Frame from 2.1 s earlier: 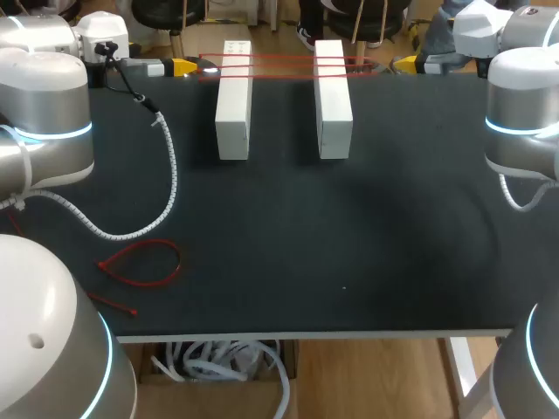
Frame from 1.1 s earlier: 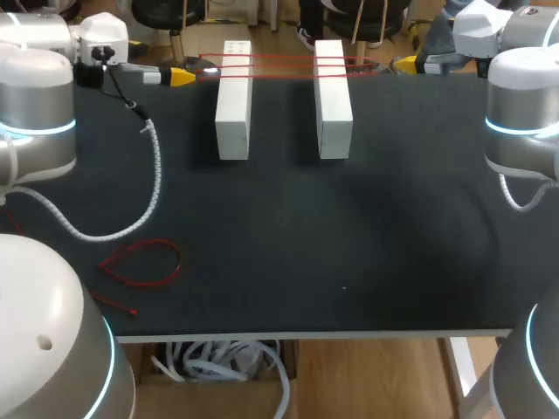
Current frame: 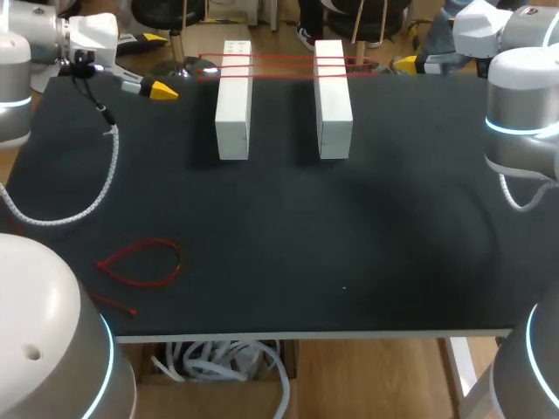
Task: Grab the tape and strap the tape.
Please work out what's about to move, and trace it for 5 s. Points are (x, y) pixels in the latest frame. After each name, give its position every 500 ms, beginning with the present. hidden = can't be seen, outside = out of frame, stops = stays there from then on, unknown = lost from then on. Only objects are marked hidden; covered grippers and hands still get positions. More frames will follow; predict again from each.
robot's left gripper: (171, 66) (172, 75) (172, 69) (179, 67) (190, 67) (197, 70) (204, 74) stops

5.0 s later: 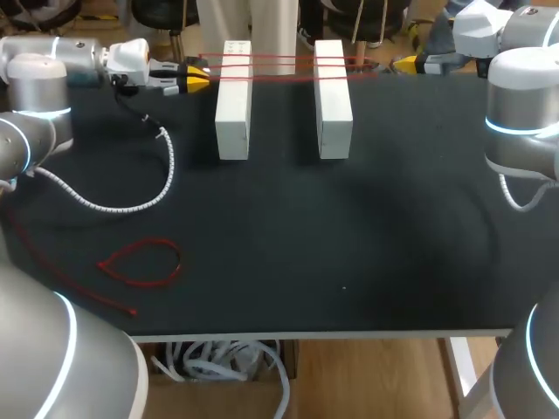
red zip tie: (287, 79) (292, 76) (302, 73) (304, 70) (307, 60) (314, 43) (316, 20) (319, 7) stops
robot's left gripper: (203, 78) (207, 62) (219, 52) (219, 51) (225, 36) (239, 19) (249, 4) outside stops
robot's right gripper: (424, 43) (424, 43) (424, 43) (424, 43) (424, 43) (424, 43) (424, 43) (424, 43) (424, 43) (429, 41) (441, 65)

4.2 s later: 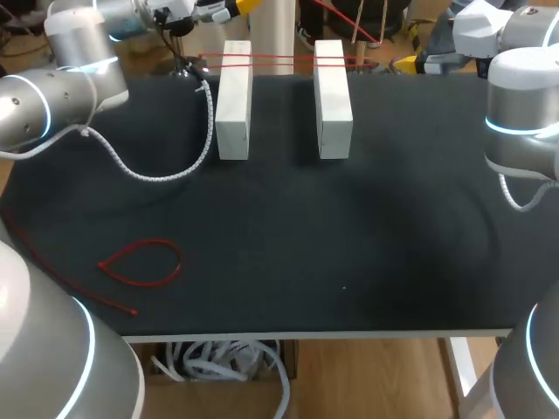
robot's right gripper: (424, 43) (431, 50) (442, 74) (435, 76) (441, 75) (437, 81) (444, 67) (451, 74) (444, 59) (437, 65) (438, 66)

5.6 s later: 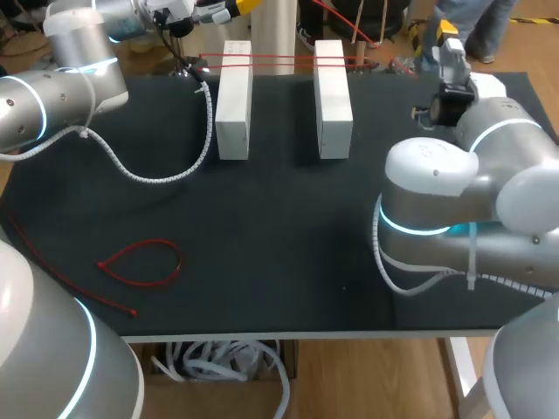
red zip tie: (321, 5) (321, 5) (321, 5) (321, 5) (321, 5) (321, 5) (321, 5) (324, 6) (329, 8) (335, 9) (338, 7)
robot's right gripper: (427, 69) (425, 62) (422, 57) (406, 51) (395, 42) (390, 30) (395, 30) (409, 31) (416, 33) (421, 31) (423, 30)

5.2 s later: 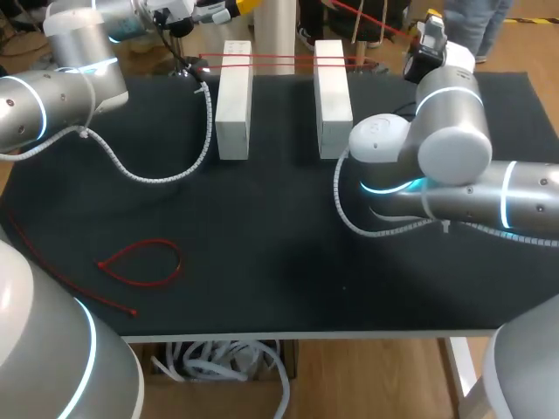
robot's right gripper: (423, 30) (424, 33) (427, 39) (424, 38) (418, 36) (414, 36) (411, 34) (410, 34) (407, 34) stops

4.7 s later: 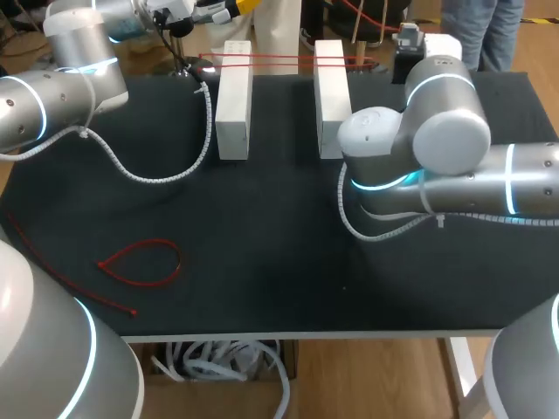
red zip tie: (349, 6) (350, 5) (349, 9) (348, 19) (346, 29) stops
robot's right gripper: (405, 32) (406, 31) (407, 32) (407, 41) (403, 44) (403, 44) (403, 44) (403, 44) (403, 44) (404, 34) (391, 24)

